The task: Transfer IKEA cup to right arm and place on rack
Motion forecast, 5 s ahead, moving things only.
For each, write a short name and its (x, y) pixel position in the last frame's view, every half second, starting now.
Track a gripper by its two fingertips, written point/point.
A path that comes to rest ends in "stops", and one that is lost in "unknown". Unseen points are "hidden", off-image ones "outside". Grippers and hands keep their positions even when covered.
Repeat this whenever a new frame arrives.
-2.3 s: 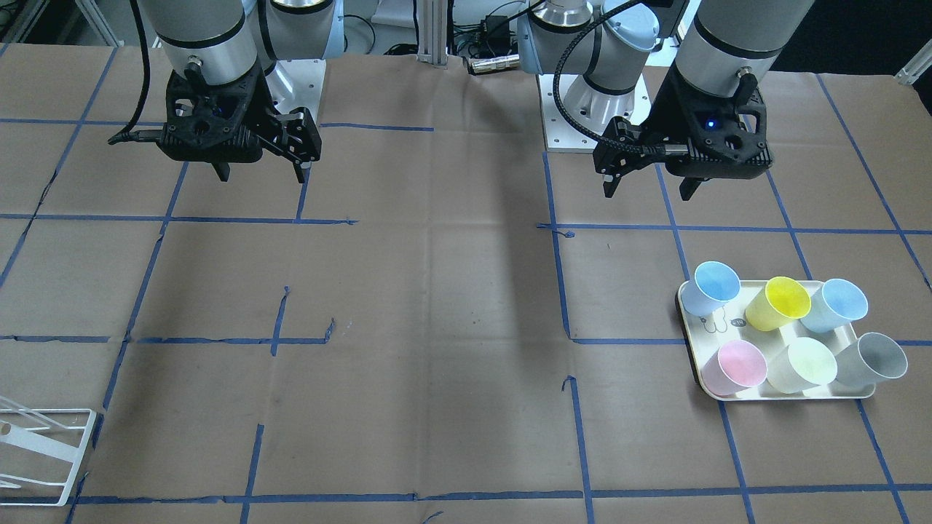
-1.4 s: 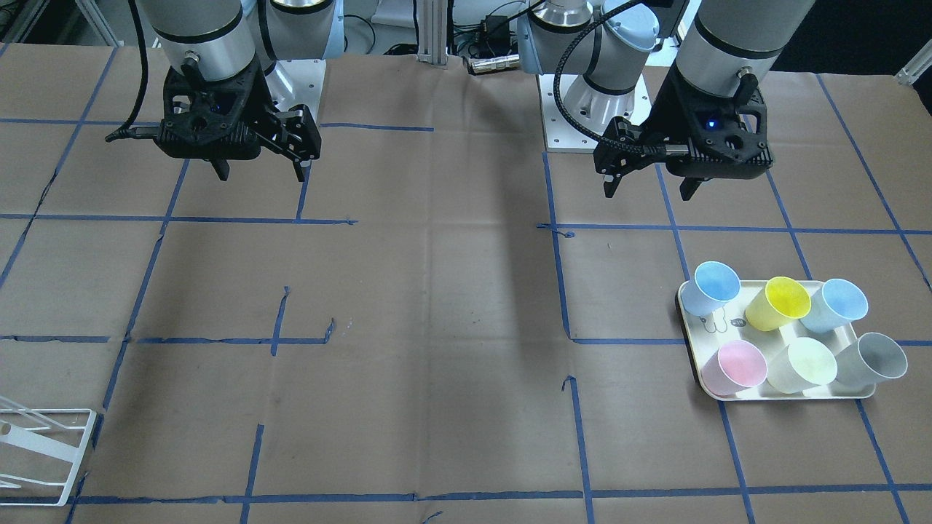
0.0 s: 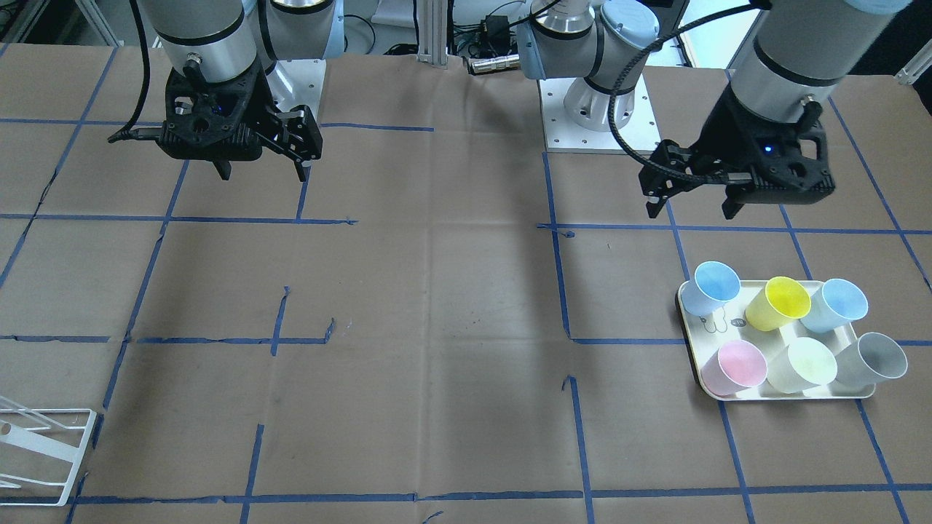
robot's left gripper: (720, 214)/(652, 213) (784, 257)/(714, 255) (831, 311)/(762, 309) (793, 322)/(731, 322) (771, 339)/(713, 338) (754, 360)/(699, 358) (744, 368)/(691, 367) (741, 369)/(692, 367) (726, 372)/(710, 370) (724, 374)/(723, 374) (738, 371)/(736, 371)

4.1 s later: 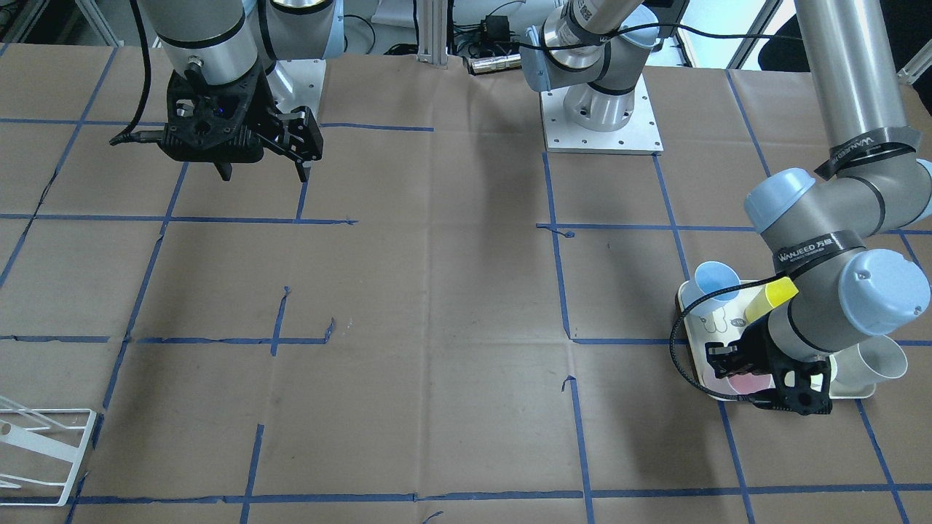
pink cup: (738, 373) (745, 374) (752, 375) (758, 375) (761, 371) (709, 370) (635, 371) (587, 342) (539, 314) (511, 294) (490, 277)
robot's left gripper: (721, 372)/(716, 371) (729, 374)/(727, 374) (740, 370)/(739, 370) (751, 364)/(749, 364) (756, 355)/(754, 354) (701, 357)/(700, 356) (621, 349)/(619, 348) (575, 300)/(573, 299) (531, 280)/(529, 278) (523, 254)/(521, 252) (487, 237)/(486, 235)
robot's right gripper: (303, 177)/(233, 176) (303, 177)/(232, 175) (301, 180)/(229, 179) (301, 183)/(228, 182) (320, 206)/(251, 207) (368, 215)/(309, 218) (407, 214)/(365, 221) (426, 183)/(399, 201) (407, 178)/(389, 199) (381, 172)/(373, 199) (378, 159)/(371, 192)

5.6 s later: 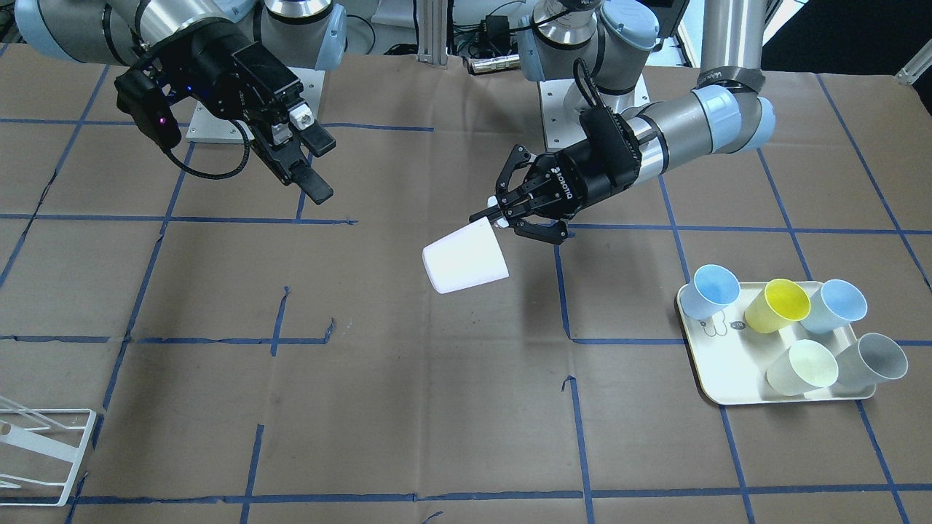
pink cup: (466, 258) (458, 242) (449, 236) (444, 233) stops
robot's left gripper: (471, 226)/(470, 224) (464, 211)/(463, 209) (454, 205)/(453, 203) stops
robot's right gripper: (330, 155)/(330, 198) (314, 212)/(315, 241) (356, 248)/(355, 267) (372, 255)/(379, 268) (392, 266)/(397, 272) (388, 248)/(400, 255) (386, 247)/(398, 255) (396, 259)/(406, 264) (408, 251)/(417, 257) (417, 246)/(426, 253) (427, 244)/(434, 251)

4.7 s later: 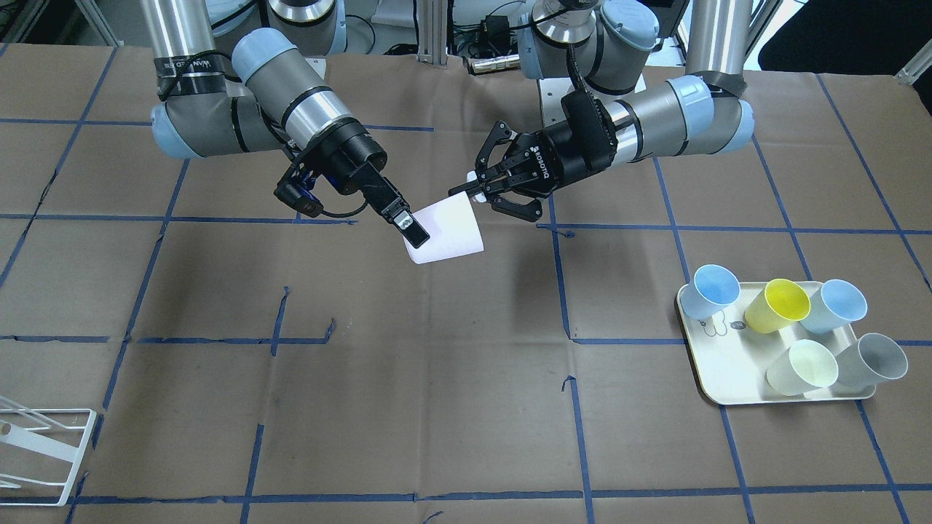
pink cup: (444, 230) (443, 229) (443, 227) (444, 225) (445, 223) (399, 238) (334, 258) (269, 279) (134, 278) (51, 275) hidden
robot's left gripper: (449, 199)/(449, 197) (449, 199)/(449, 197) (449, 197)/(448, 196) (451, 202)/(446, 190) (468, 218)/(446, 164) (493, 242)/(459, 176) (549, 284)/(503, 229) (622, 312)/(567, 291) (650, 294)/(594, 292) (675, 259)/(615, 264) (675, 229)/(609, 235)
robot's right gripper: (423, 244)/(431, 251) (429, 245)/(435, 251) (436, 247)/(440, 251) (439, 245)/(443, 250) (440, 243)/(444, 248) (419, 253)/(423, 260) (336, 283)/(331, 297) (283, 298)/(258, 306) (134, 291)/(89, 289) (1, 302)/outside outside

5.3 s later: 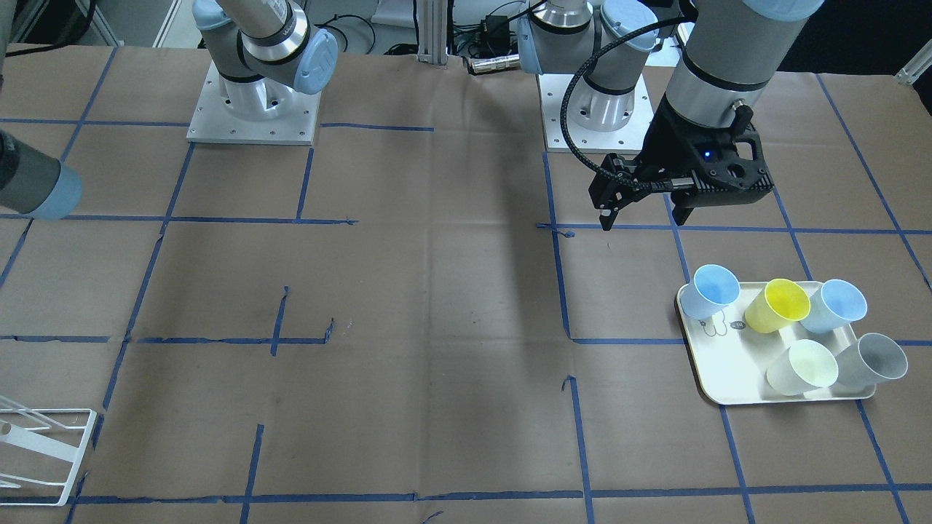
robot's left gripper: (672, 222)/(607, 227) (671, 220)/(606, 223) (669, 217)/(603, 218) (668, 217)/(603, 217) (668, 216)/(602, 214) (670, 212)/(603, 209) (672, 210)/(605, 206) (683, 212)/(617, 208) (727, 224)/(663, 221) (743, 233)/(685, 234) (742, 248)/(688, 251)
robot's right gripper: outside outside outside outside outside outside outside outside outside outside (18, 454)/outside

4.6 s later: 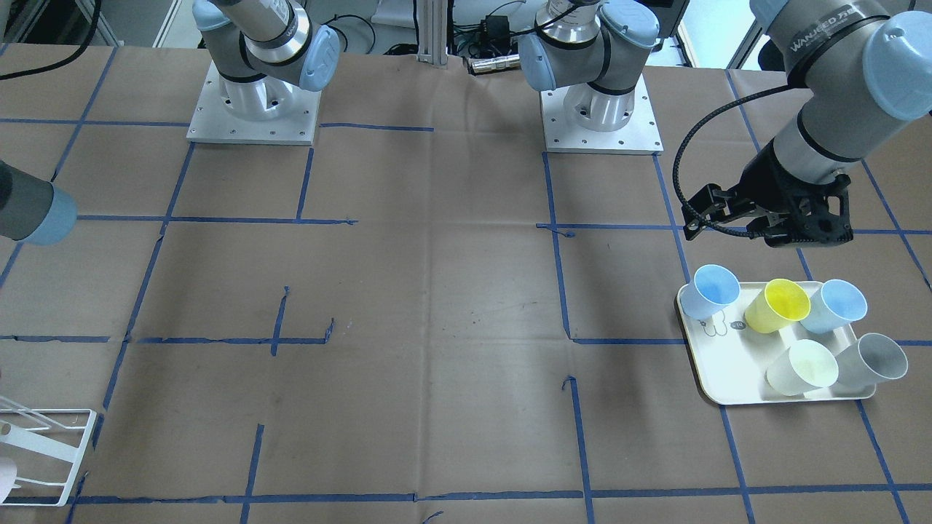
blue cup: (709, 291) (709, 291) (709, 291) (709, 291) (709, 291) (710, 292) (710, 294) (722, 297) (748, 301) (774, 305) (762, 321)
robot's left gripper: (745, 234)/(687, 236) (741, 251)/(688, 254) (730, 273)/(680, 275) (720, 285)/(672, 287) (712, 289)/(666, 292) (717, 289)/(671, 291) (712, 291)/(676, 293) (704, 293)/(703, 293) (736, 293)/(734, 293) (758, 292)/(757, 292) (750, 303)/(749, 302)
robot's right gripper: outside (34, 453)/outside (223, 434)/(212, 446) (330, 402)/(320, 411) (362, 390)/(353, 400) stops

